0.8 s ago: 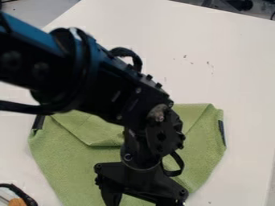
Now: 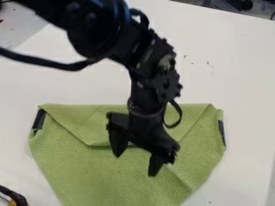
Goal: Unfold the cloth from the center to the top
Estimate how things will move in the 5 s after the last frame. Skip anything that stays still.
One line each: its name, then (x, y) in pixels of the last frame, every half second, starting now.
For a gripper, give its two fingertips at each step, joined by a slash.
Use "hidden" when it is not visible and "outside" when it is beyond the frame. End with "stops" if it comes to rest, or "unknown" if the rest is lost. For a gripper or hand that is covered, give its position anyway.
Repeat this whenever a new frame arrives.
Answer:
green cloth: (126, 156) (126, 156) (126, 156) (126, 156) (124, 157) (120, 159) (117, 160) (109, 161) (110, 155) (109, 149) (107, 146)
black robot gripper: (118, 157)/(152, 176) (118, 130)/(147, 148) (120, 125)/(147, 140) (123, 127)/(147, 141) (120, 129)/(145, 143) (116, 133)/(142, 149) (124, 140)/(138, 151) (119, 143)/(125, 148) (123, 107)/(127, 111) (108, 83)/(112, 87) (104, 77)/(107, 81)

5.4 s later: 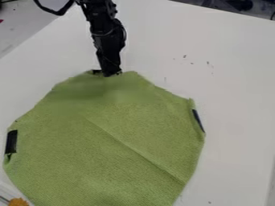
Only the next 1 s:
black robot gripper: (104, 73)/(107, 77) (104, 65)/(109, 70) (102, 52)/(115, 64)

